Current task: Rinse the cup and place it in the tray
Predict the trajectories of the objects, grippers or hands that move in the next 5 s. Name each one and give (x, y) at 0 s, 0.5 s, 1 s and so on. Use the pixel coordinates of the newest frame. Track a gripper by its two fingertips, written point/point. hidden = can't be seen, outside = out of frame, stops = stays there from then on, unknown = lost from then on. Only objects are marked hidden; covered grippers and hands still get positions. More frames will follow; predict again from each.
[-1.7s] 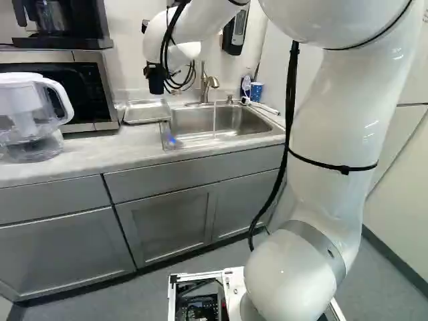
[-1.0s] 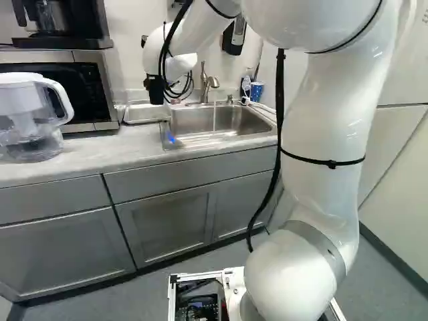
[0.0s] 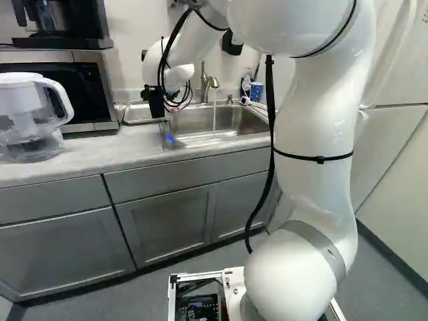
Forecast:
black two-finger gripper: (143, 95)/(168, 93) (140, 94)/(171, 92) (139, 88)/(172, 86) (137, 81)/(172, 78) (141, 73)/(177, 70) (150, 66)/(187, 63) (161, 58)/(199, 56) (173, 56)/(211, 54) (179, 53)/(217, 51) (182, 52)/(219, 50) (182, 51)/(219, 50)

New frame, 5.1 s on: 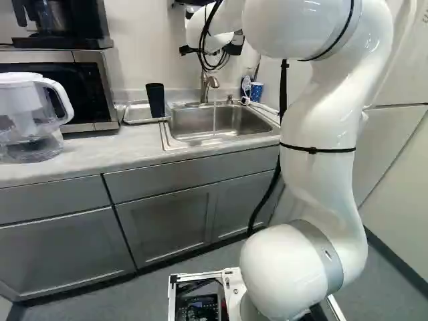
black two-finger gripper: (182, 51)/(219, 50) (182, 51)/(219, 50) (181, 56)/(219, 53) (181, 55)/(218, 53) (180, 55)/(217, 53) (177, 55)/(214, 54) stops

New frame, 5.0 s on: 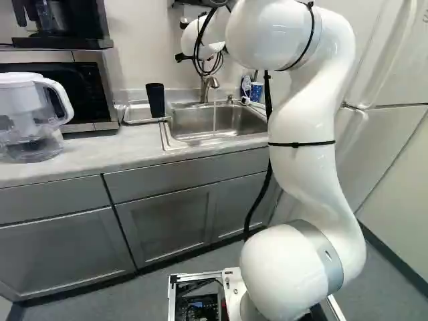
black two-finger gripper: (177, 58)/(214, 57) (177, 60)/(214, 58) (178, 62)/(215, 60) (178, 63)/(215, 61) (178, 63)/(214, 61) (177, 63)/(214, 61) (177, 64)/(214, 62) (176, 65)/(213, 63) (175, 67)/(214, 66) (175, 70)/(214, 69) (177, 75)/(216, 73)

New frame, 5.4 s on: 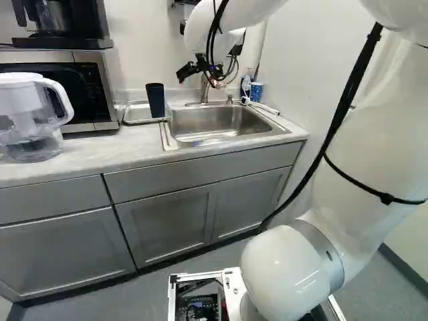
dark plastic cup: (156, 100) (156, 100) (156, 100) (156, 100) (156, 100) (161, 97) (166, 94) (171, 91) (174, 88) (177, 86) (177, 85)
metal faucet lever: (205, 73) (205, 73) (205, 73) (205, 73) (205, 73) (208, 72) (211, 71) (213, 71) stops
black two-finger gripper: (180, 80)/(220, 78) (188, 86)/(228, 85) (196, 91)/(237, 91) (201, 94)/(243, 94) stops

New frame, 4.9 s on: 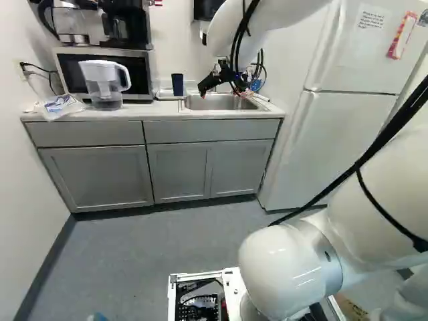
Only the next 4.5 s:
black two-finger gripper: (201, 94)/(243, 94) (201, 94)/(243, 94) (201, 94)/(243, 94) (202, 100)/(244, 100) (203, 106)/(245, 105) (204, 112)/(247, 111) (207, 123)/(249, 124) (210, 133)/(252, 135) (213, 141)/(255, 143) (215, 146)/(257, 148)

